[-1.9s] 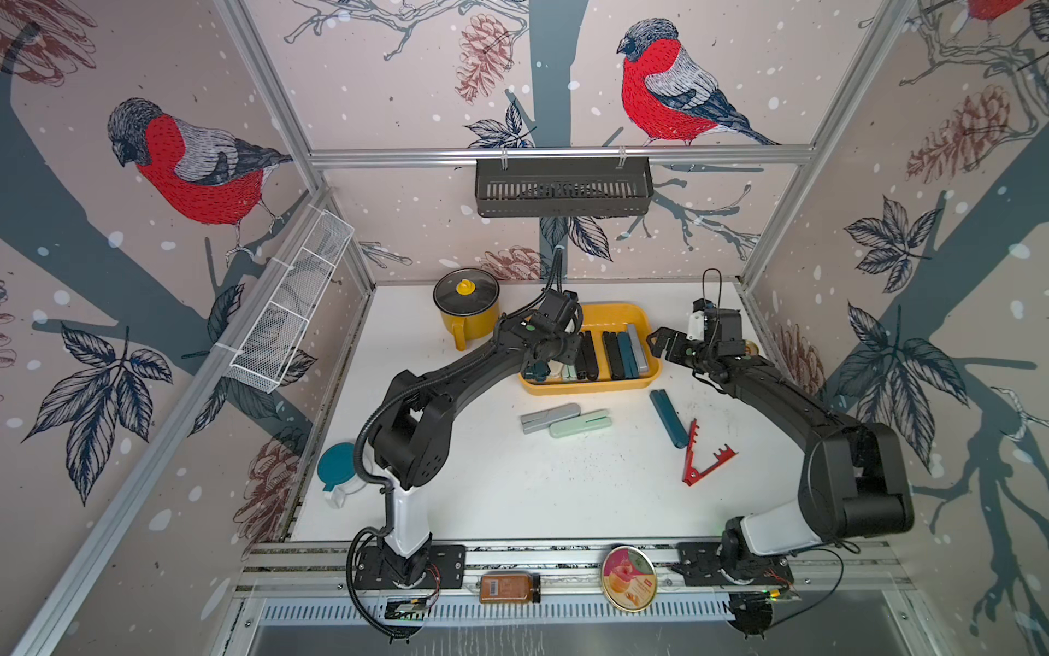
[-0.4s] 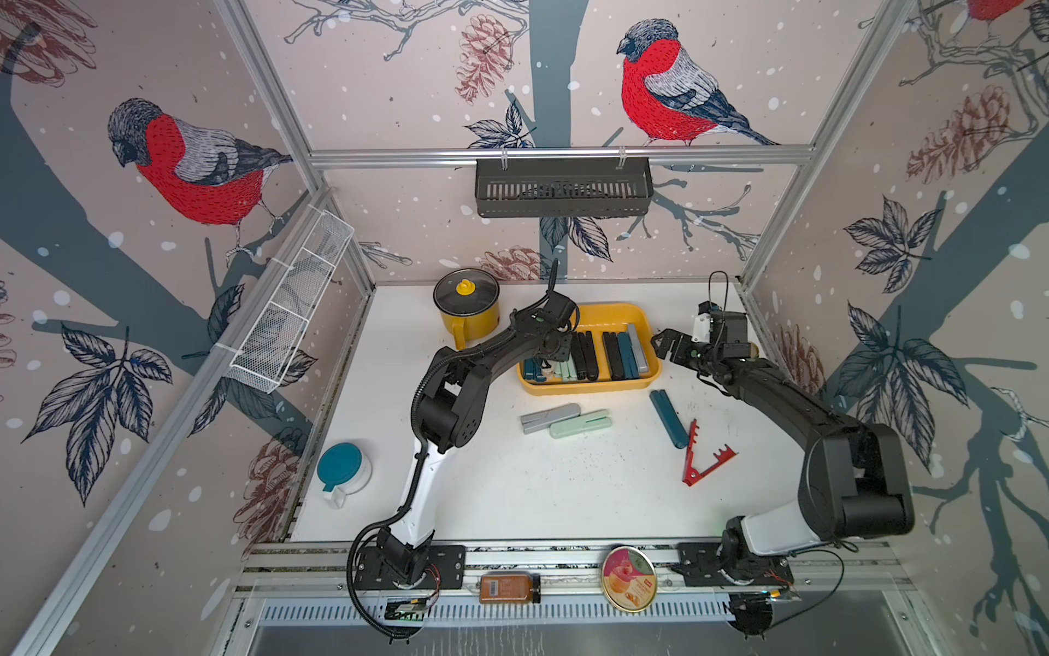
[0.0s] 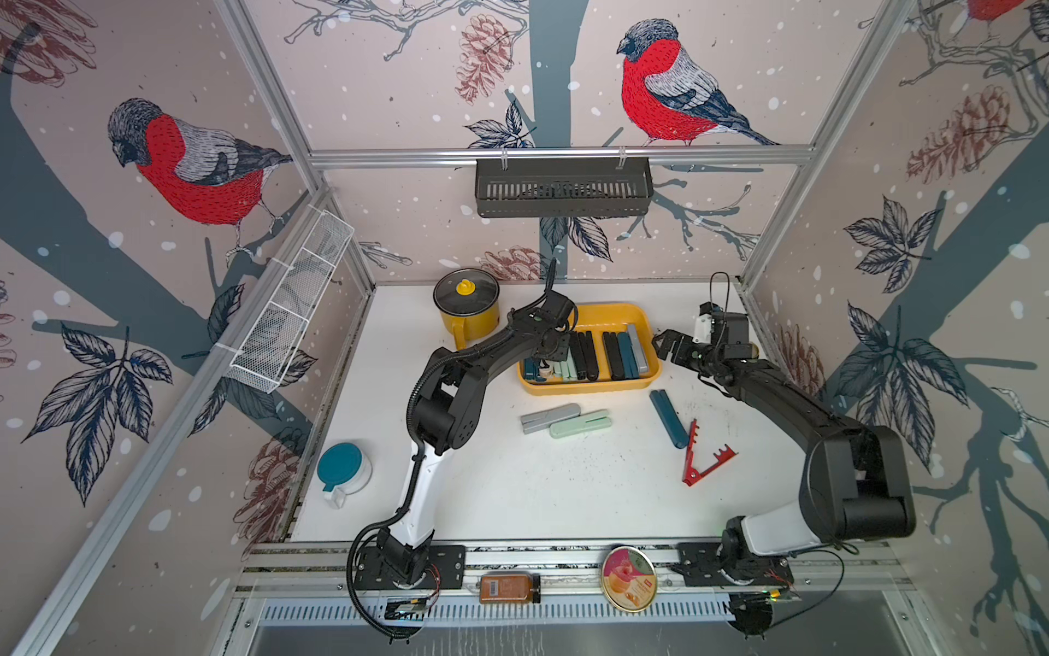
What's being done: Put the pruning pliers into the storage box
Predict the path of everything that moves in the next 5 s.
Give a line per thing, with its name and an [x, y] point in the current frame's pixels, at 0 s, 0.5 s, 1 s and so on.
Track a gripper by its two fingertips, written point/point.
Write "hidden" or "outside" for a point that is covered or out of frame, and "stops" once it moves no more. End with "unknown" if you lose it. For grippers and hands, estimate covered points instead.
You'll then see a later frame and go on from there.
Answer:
beige pruning pliers: [567, 356] [566, 344] [597, 346] [598, 350] stops
robot's left gripper: [547, 349]/[558, 350] [568, 334]/[579, 334] [597, 339]/[607, 337] [600, 343]/[611, 341] [599, 345]/[610, 343] [596, 346]/[608, 343] [590, 342]/[608, 339] [559, 333]/[592, 327] [523, 348]/[563, 347] [514, 356]/[554, 362] [487, 364]/[527, 362]
robot's right gripper: [654, 341]/[685, 352] [652, 341]/[684, 353] [654, 346]/[685, 359] [659, 346]/[688, 360] [665, 348]/[693, 362] [666, 348]/[693, 362] [665, 347]/[690, 360] [633, 336]/[659, 345] [660, 354]/[694, 365] [659, 390]/[692, 398] [653, 410]/[678, 412]

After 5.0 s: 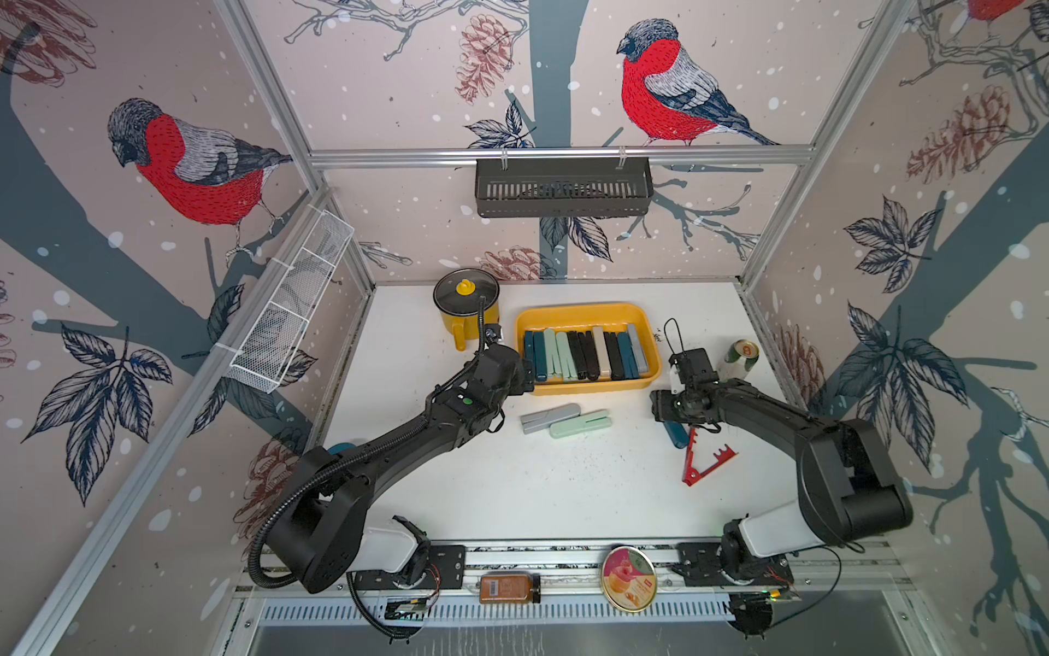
teal pruning pliers: [669, 417] [669, 417] [666, 404] [661, 382] [656, 361] [606, 335] [579, 337] [567, 345] stops
robot's left gripper: [487, 364]/[527, 362] [482, 364]/[521, 360] [473, 365]/[512, 358] [468, 368]/[506, 358] [489, 365]/[521, 355] [517, 360]/[544, 349] [535, 360]/[558, 349] [514, 364]/[538, 351] [510, 370]/[534, 357] stops
robot's right gripper: [653, 410]/[678, 412] [654, 413]/[677, 413] [656, 411]/[669, 412] [658, 392]/[671, 393] [645, 349]/[656, 351] [587, 321]/[598, 322] [571, 329]/[582, 329] [555, 338]/[570, 338] [559, 343]/[568, 342] [553, 337]/[564, 337] [565, 338]/[576, 337]

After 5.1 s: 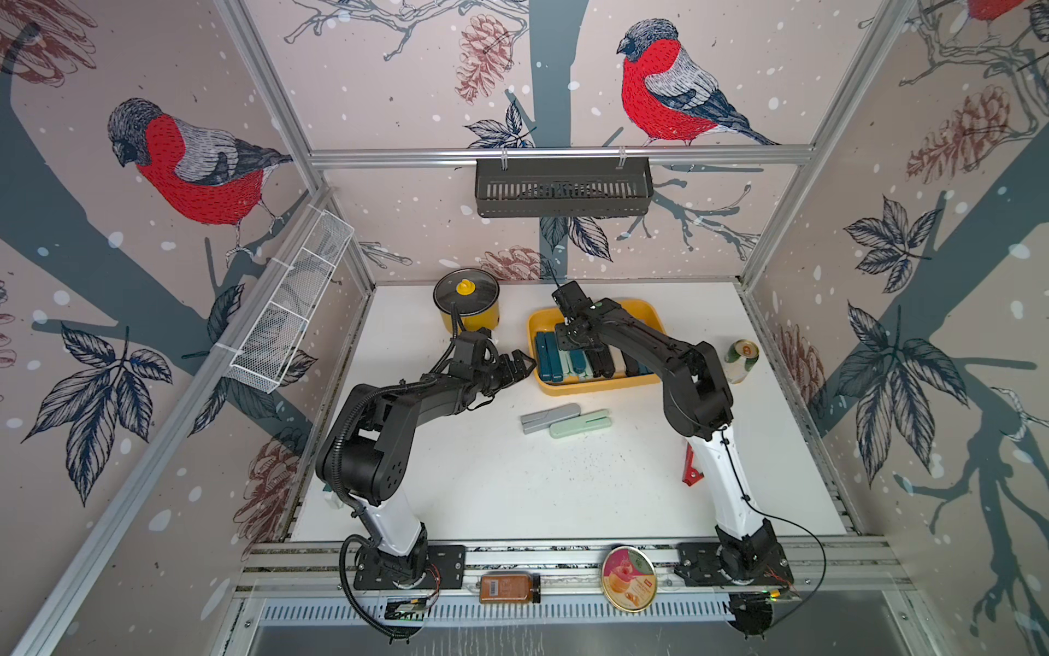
teal pruning pliers: [574, 348] [575, 349] [573, 348] [567, 349] [563, 354] [561, 358] [564, 358] [562, 358] [555, 358] stops
robot's right gripper: [565, 341]/[576, 339] [559, 345]/[581, 341] [561, 344]/[572, 342] [553, 343]/[566, 341] [552, 350]/[567, 349] [546, 351]/[561, 351] [550, 351]/[568, 353] [546, 358]/[565, 362] [540, 354]/[558, 360] [535, 355]/[552, 361] [532, 353]/[550, 360]

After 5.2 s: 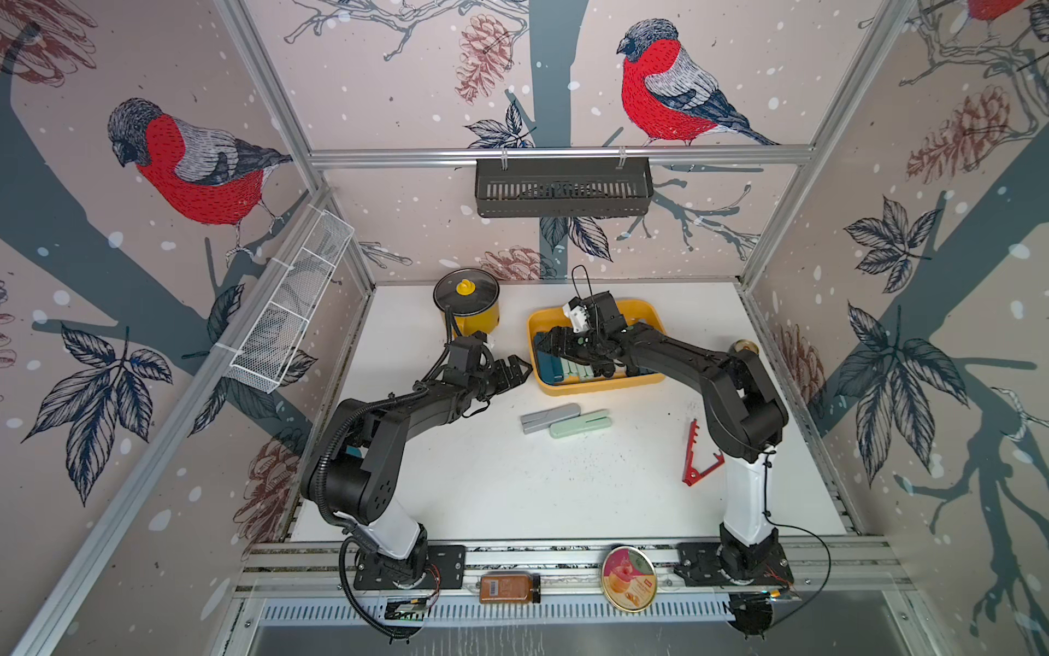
mint green pruning pliers: [580, 423] [580, 423] [580, 423] [581, 424] [583, 429] [586, 433] [589, 433] [592, 435] [593, 435] [593, 435] [588, 403]
robot's left gripper: [506, 381]/[532, 368] [516, 385]/[548, 385] [560, 402]/[588, 423] [571, 412]/[595, 436] [577, 422]/[597, 444] [579, 425]/[598, 445] [583, 426]/[599, 441] [590, 428]/[598, 437] stops
robot's right gripper: [537, 347]/[558, 354] [554, 344]/[580, 349] [587, 337]/[614, 344] [596, 336]/[624, 343] [599, 339]/[627, 346] [606, 339]/[632, 347] [614, 340]/[640, 350] [627, 339]/[652, 351] [636, 340]/[660, 353] [639, 341]/[664, 354] [643, 344]/[668, 357]

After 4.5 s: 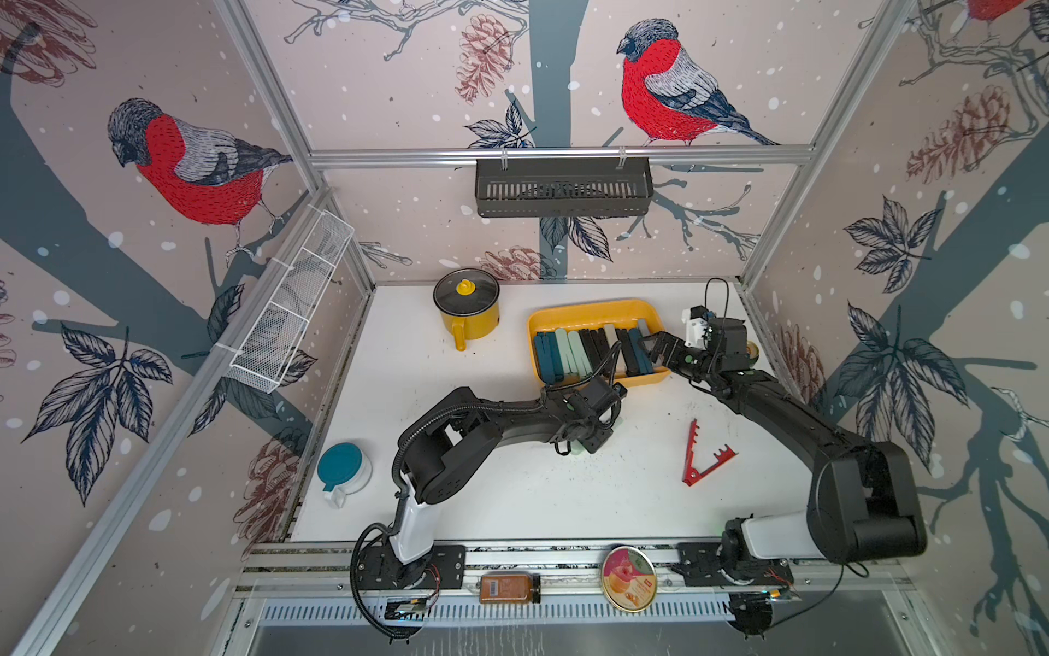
mint green pruning pliers: [593, 435] [588, 403] [582, 372] [579, 353] stops
robot's left gripper: [591, 426]/[604, 439] [593, 428]/[602, 438] [588, 363]/[599, 369] [564, 349]/[576, 351] [561, 345]/[573, 344] [558, 349]/[569, 348] [554, 350]/[572, 349] [558, 345]/[587, 346] [537, 381]/[573, 397] [541, 400]/[571, 422] [540, 408]/[568, 431]
robot's right gripper: [639, 341]/[664, 354] [643, 344]/[668, 357] [646, 343]/[671, 357] [646, 342]/[670, 356] [647, 342]/[671, 355] [653, 342]/[677, 356] [661, 347]/[685, 361] [667, 350]/[692, 365] stops

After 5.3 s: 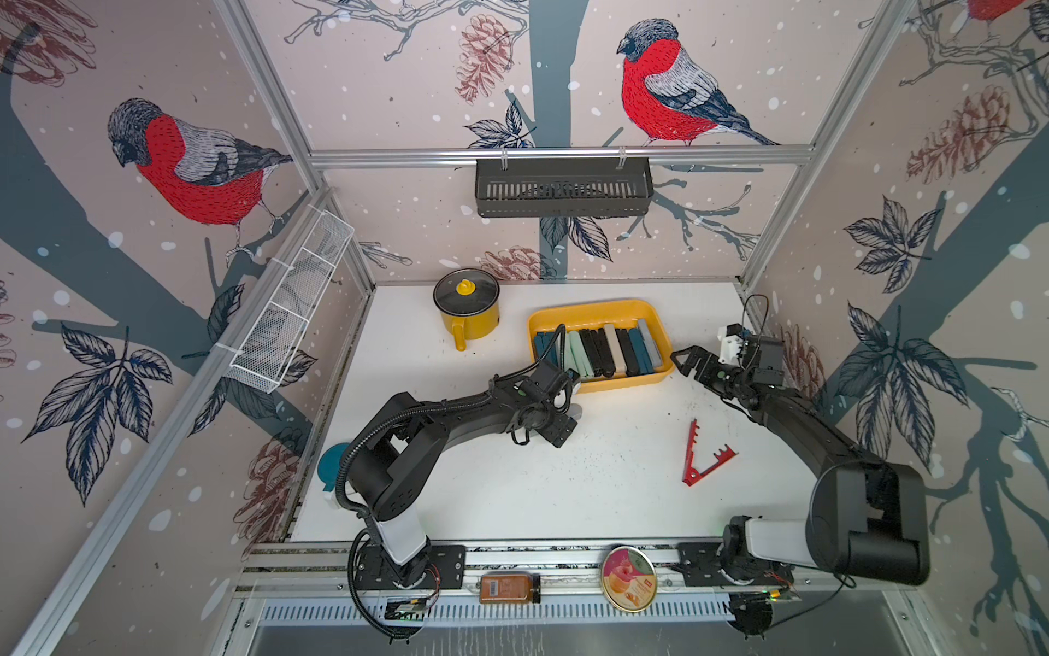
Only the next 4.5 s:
gray pruning pliers: [554, 421] [557, 427] [558, 429] [566, 423] [581, 403] [583, 354] stops
robot's left gripper: [546, 413]/[571, 433] [550, 421]/[573, 439] [551, 427]/[565, 438] [559, 429]/[568, 436] [575, 407]/[585, 415] [594, 348]/[605, 352] [585, 348]/[596, 350] [577, 348]/[596, 351] [582, 348]/[593, 350] [574, 352]/[585, 353]

